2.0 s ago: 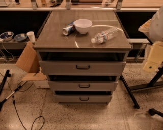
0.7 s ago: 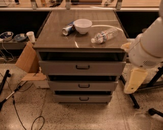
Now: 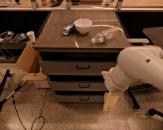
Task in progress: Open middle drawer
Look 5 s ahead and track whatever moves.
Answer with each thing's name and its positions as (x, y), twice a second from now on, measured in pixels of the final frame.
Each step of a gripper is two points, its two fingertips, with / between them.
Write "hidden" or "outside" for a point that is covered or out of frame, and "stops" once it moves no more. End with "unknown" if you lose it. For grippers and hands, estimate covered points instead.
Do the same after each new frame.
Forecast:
robot gripper: (102, 73)/(105, 111) (93, 85)/(97, 120) (86, 89)/(89, 120) (84, 88)/(85, 117) (87, 85)/(87, 110) (90, 84)/(90, 109) (91, 85)/(90, 108) (93, 82)/(93, 105) (97, 79)/(97, 101) (99, 78)/(100, 99) (101, 78)/(101, 99)

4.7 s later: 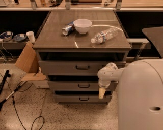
gray drawer with black handle: (83, 83) (83, 83) (83, 83) (83, 83) (83, 83) (83, 83) (83, 84) (83, 86) (83, 87) (83, 88) (83, 89)
robot gripper: (100, 78)/(100, 99) (101, 79)/(101, 99) (101, 79)/(102, 100) (102, 81)/(102, 101) (102, 82)/(103, 103) (103, 83)/(105, 104) (103, 84)/(106, 106) (104, 86)/(108, 107) (105, 88)/(110, 109) (106, 90)/(112, 111) (107, 92)/(114, 113)

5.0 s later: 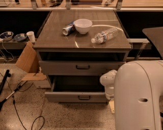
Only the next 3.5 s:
gray drawer with black handle: (83, 89) (83, 90) (83, 92) (83, 95) (83, 97) stops
robot gripper: (107, 92)/(114, 113) (107, 94)/(114, 115) (107, 97)/(115, 119) (106, 101)/(117, 124) (106, 105)/(118, 129) (104, 105)/(117, 129) (102, 99)/(113, 128) (101, 93)/(110, 125)

